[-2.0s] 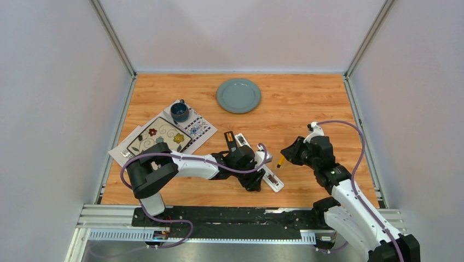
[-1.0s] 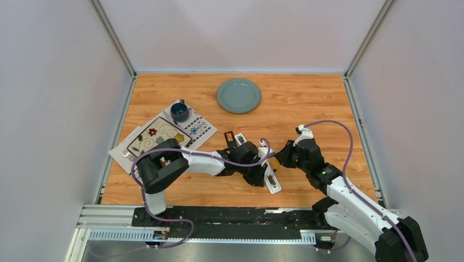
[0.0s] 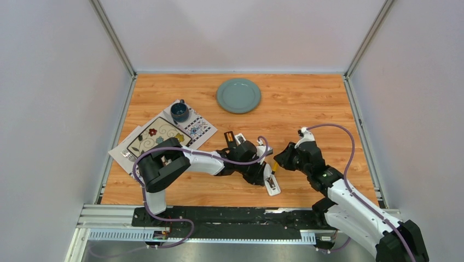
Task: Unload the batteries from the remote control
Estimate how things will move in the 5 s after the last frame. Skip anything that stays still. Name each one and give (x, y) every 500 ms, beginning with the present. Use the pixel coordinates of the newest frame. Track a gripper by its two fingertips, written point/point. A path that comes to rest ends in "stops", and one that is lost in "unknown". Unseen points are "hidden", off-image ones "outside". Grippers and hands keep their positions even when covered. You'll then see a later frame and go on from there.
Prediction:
yellow-handled screwdriver: (274, 169) (273, 169) (272, 169) (271, 163) (272, 162) (276, 158) (282, 156) stops
small dark battery: (270, 182) (261, 184) (252, 185) (244, 177) (240, 174) stops
robot's left gripper: (263, 183)/(263, 183) (263, 181)/(264, 181) (259, 176)/(260, 177) (232, 154)/(245, 161) (212, 149)/(227, 153) (228, 144)/(242, 148) (239, 144)/(252, 146) (244, 146)/(256, 149) (238, 156)/(249, 162) (239, 157)/(245, 161) (242, 163)/(247, 168)
robot's right gripper: (275, 158)/(277, 158) (274, 159)/(276, 160) (273, 158)/(275, 159) (272, 150)/(273, 151) (272, 149)/(274, 149) (279, 145)/(280, 146) (286, 144)/(288, 144) stops

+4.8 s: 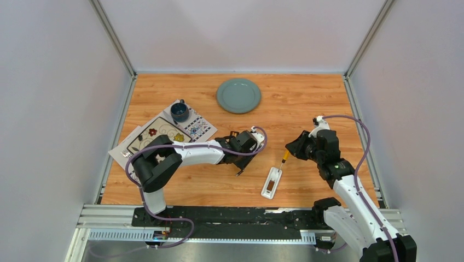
yellow-handled screwdriver: (284, 158) (281, 157) (277, 152) (275, 150) (275, 148) (272, 146) stops
small dark battery: (240, 174) (242, 176) (243, 179) (243, 183) stops
robot's left gripper: (241, 160)/(246, 165) (242, 165)/(247, 171) (243, 170)/(248, 176) stops
robot's right gripper: (287, 146)/(289, 146) (283, 145)/(285, 146) (278, 140)/(279, 141) (277, 137)/(279, 137) (277, 135)/(279, 135) (275, 133)/(277, 133) (271, 134)/(273, 134) (273, 134)/(275, 135) (272, 137)/(274, 137) (271, 137)/(273, 137) (268, 136)/(270, 136)

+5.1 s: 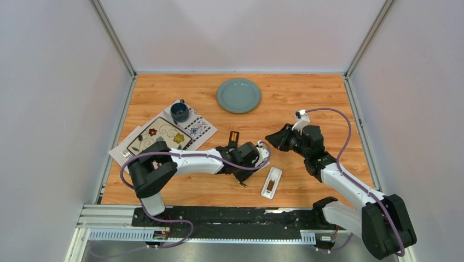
robot's right gripper: (266, 137)/(268, 138) (262, 148)/(263, 148) (269, 139)/(271, 139) (278, 137)/(280, 138) (274, 137)/(276, 138) (265, 138)/(267, 138) (262, 136)/(264, 137) (271, 133)/(273, 133) (271, 138)/(273, 139) (262, 141)/(263, 142) (261, 141)/(263, 141)

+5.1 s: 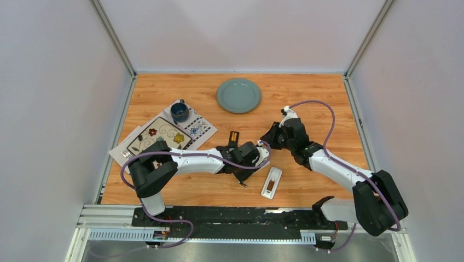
slim white remote control: (257, 167) (257, 167) (257, 167) (257, 167) (257, 167) (257, 167) (257, 167) (257, 167) (245, 159) (222, 147) (211, 150)
yellow-handled screwdriver: (265, 145) (270, 144) (272, 145) (270, 145) (270, 145) (267, 144) (265, 144) (270, 143) (281, 141) (283, 144) (283, 146)
robot's left gripper: (243, 172)/(247, 178) (243, 172)/(247, 178) (243, 172)/(247, 178) (243, 172)/(247, 178) (243, 172)/(247, 178) (243, 172)/(247, 178) (243, 172)/(247, 178) (243, 172)/(247, 178) (240, 151)/(245, 156) (211, 154)/(218, 156) (204, 158)/(211, 159)
robot's right gripper: (262, 138)/(264, 139) (273, 132)/(275, 132) (273, 134)/(275, 135) (272, 134)/(274, 135) (271, 134)/(272, 134) (266, 130)/(267, 131) (259, 137)/(261, 137) (271, 133)/(272, 134) (290, 125)/(291, 126) (288, 129)/(289, 130) (287, 132)/(288, 132)

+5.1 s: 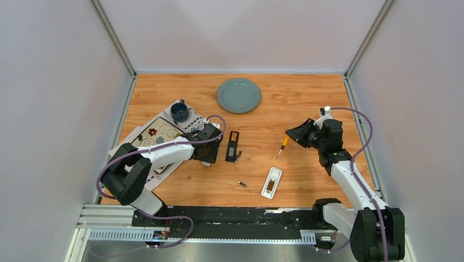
black remote control: (232, 146) (232, 146) (232, 146) (232, 146) (233, 147) (237, 153) (241, 159) (245, 165) (248, 171) stops
yellow-handled screwdriver: (283, 146) (283, 146) (283, 146) (282, 147) (282, 147) (282, 147) (282, 147) (282, 147) (283, 147) (279, 149) (273, 150)
small dark battery: (243, 184) (243, 184) (243, 184) (243, 184) (243, 184) (243, 184) (243, 184) (243, 184) (245, 188) (246, 192) (246, 193)
robot's left gripper: (203, 157)/(212, 159) (201, 151)/(216, 154) (214, 144)/(228, 147) (224, 145)/(237, 150) (226, 148)/(236, 151) (227, 146)/(234, 149) (230, 137)/(238, 141) (242, 163)/(248, 169) (244, 165)/(250, 174) (237, 168)/(244, 178) (235, 173)/(240, 181)
robot's right gripper: (287, 132)/(288, 132) (287, 132)/(288, 133) (287, 132)/(288, 133) (286, 133)/(287, 134) (285, 134)/(287, 134) (285, 134)/(287, 135) (285, 134)/(287, 135) (286, 133)/(287, 134) (286, 134)/(287, 135) (285, 135)/(287, 135) (274, 138)/(276, 138)

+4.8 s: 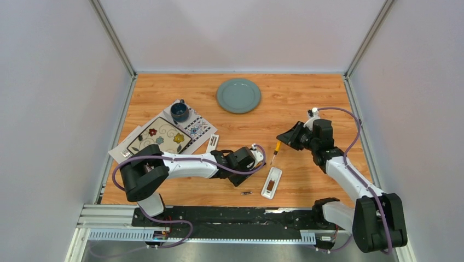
yellow-handled screwdriver: (276, 151) (265, 148) (267, 144) (266, 146) (265, 147) (264, 148) (263, 148) (262, 148) (262, 148) (257, 151) (258, 152)
robot's right gripper: (278, 137)/(279, 138) (267, 135)/(269, 135) (269, 130)/(270, 131) (268, 134)/(270, 135) (266, 135)/(268, 135) (265, 135)/(267, 136) (263, 134)/(264, 134) (261, 134)/(263, 135) (260, 136)/(261, 136) (251, 144)/(252, 144) (258, 140)/(260, 140)

